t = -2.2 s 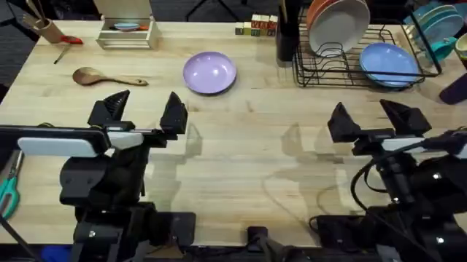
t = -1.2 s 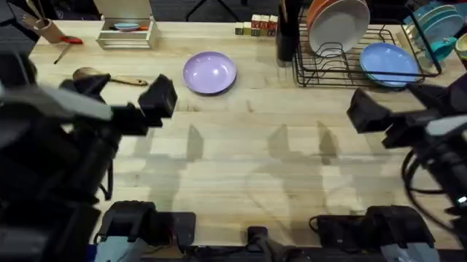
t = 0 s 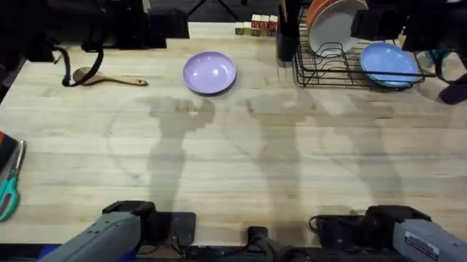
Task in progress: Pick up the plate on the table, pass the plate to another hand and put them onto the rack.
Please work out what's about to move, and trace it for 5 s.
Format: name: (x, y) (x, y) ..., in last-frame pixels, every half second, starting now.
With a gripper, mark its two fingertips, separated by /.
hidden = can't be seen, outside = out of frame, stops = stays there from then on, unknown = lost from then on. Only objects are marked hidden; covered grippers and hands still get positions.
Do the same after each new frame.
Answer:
purple plate: (209, 73) (209, 73) (209, 73) (209, 73) (209, 73) (208, 73) (203, 74) (204, 76) (196, 68) (190, 59) (192, 40)
robot's left gripper: (134, 31)/(177, 29) (140, 40)/(178, 38) (152, 51)/(186, 49) (159, 57)/(189, 56) (165, 75)/(192, 74) (168, 75)/(190, 74) (179, 72)/(179, 72) (178, 76)/(178, 76) (171, 54)/(171, 54) (167, 39)/(167, 39) (165, 13)/(165, 13)
robot's right gripper: (358, 18)/(402, 17) (358, 18)/(402, 16) (358, 17)/(402, 16) (358, 18)/(402, 16) (358, 18)/(402, 16) (358, 18)/(402, 16) (358, 18)/(402, 16) (359, 15)/(403, 13) (360, 11)/(405, 9) outside outside

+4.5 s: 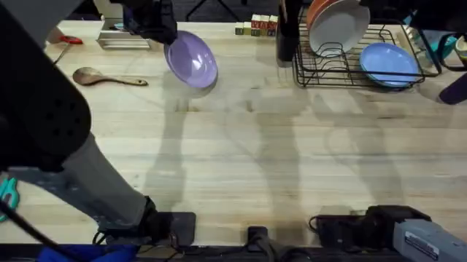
purple plate: (190, 59) (192, 40) (205, 35) (226, 29) (229, 29) (229, 29) (229, 29) (228, 29) (228, 31) (228, 33) (251, 30)
robot's left gripper: (167, 39)/(167, 39) (165, 13)/(165, 13) (177, 6)/(177, 6) outside outside outside outside outside outside outside (188, 2)/outside
robot's right gripper: outside outside outside (275, 7)/(311, 12) (269, 7)/(300, 26) (258, 23)/(286, 45) (265, 29)/(279, 41) (265, 29)/(273, 37) (265, 39)/(265, 39) (265, 39)/(265, 39) (285, 24)/(285, 24)

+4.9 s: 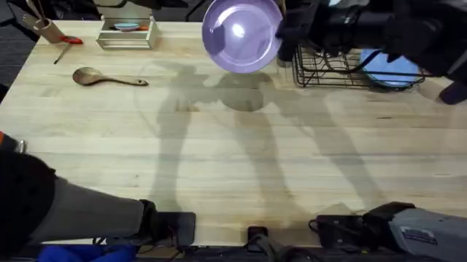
purple plate: (243, 33) (285, 17) (341, 6) (374, 1) (370, 12) (355, 22) (345, 36) (344, 39) (345, 45) stops
robot's right gripper: (280, 30)/(280, 30) outside outside outside outside outside (350, 4)/(350, 4) (342, 17)/(342, 17) (340, 27)/(340, 27) (339, 33)/(339, 26) (339, 41)/(340, 22)

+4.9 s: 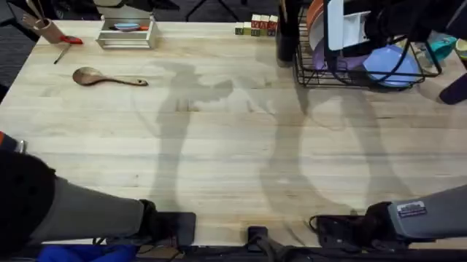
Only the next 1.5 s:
robot's left gripper: (179, 5)/outside (179, 5)/outside (177, 5)/outside (158, 4)/outside
robot's right gripper: (339, 40)/(339, 24) (348, 42)/(352, 1) (360, 22)/outside (377, 2)/outside

